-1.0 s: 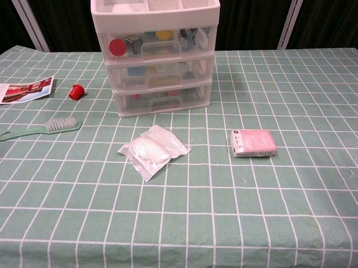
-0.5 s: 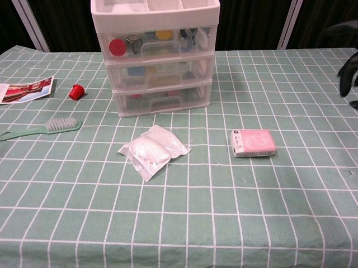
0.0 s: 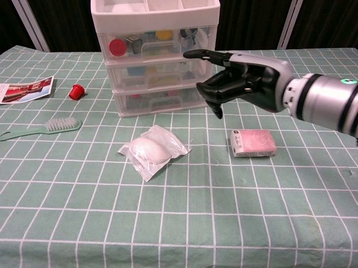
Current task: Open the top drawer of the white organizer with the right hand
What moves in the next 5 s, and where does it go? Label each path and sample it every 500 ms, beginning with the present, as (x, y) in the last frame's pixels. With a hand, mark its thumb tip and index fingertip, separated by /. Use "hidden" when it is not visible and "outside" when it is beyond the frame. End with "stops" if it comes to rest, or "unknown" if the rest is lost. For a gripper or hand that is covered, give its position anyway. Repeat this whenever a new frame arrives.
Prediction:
clear plastic drawer: (158, 38) (158, 38) (153, 39) (152, 42) (153, 45) (153, 45) (153, 49) (154, 59) (158, 69) (161, 71) (162, 73)
small gray-green block: (134, 45) (134, 45) (129, 45) (127, 49) (127, 54) (127, 54) (127, 58) (128, 70) (129, 86) (131, 88) (133, 90)
round red cap: (117, 47) (117, 47) (111, 47) (110, 52) (109, 57) (109, 57) (109, 63) (110, 77) (110, 95) (113, 97) (114, 100)
yellow toy chick: (164, 32) (164, 32) (161, 33) (161, 36) (162, 40) (162, 40) (163, 42) (165, 50) (167, 59) (168, 61) (169, 63)
teal binder clip: (150, 35) (150, 35) (147, 35) (148, 38) (150, 40) (150, 40) (150, 43) (151, 49) (152, 58) (153, 60) (153, 61)
black and white striped toy: (189, 32) (189, 32) (185, 32) (186, 35) (189, 39) (189, 39) (191, 41) (194, 49) (199, 58) (201, 59) (201, 61)
black and silver robot hand: (197, 85)/(183, 55) (157, 78)/(148, 55) (148, 74)/(137, 58) (154, 82)/(138, 66) (172, 85)/(149, 58) (189, 69)/(162, 31) (195, 67)/(171, 43) (201, 79)/(175, 67) (210, 92)/(179, 80) (216, 94)/(181, 71) (214, 40)/(193, 0)

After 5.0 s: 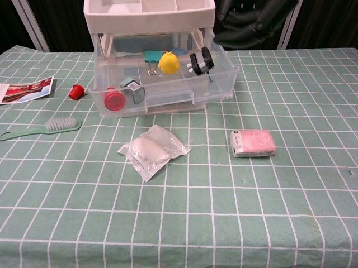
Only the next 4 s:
small gray-green block: (133, 90) (133, 92) (133, 92) (133, 93) (133, 93) (126, 90) (130, 52) (251, 69) (242, 170)
black and silver robot hand: (214, 40)/(193, 0) (155, 63)/(133, 39) (136, 80)/(115, 60) (140, 91)/(115, 72) (139, 97)/(116, 78) (131, 96)/(115, 82) (139, 58)/(119, 43) (262, 78)/(239, 59) (251, 178)/(230, 162)

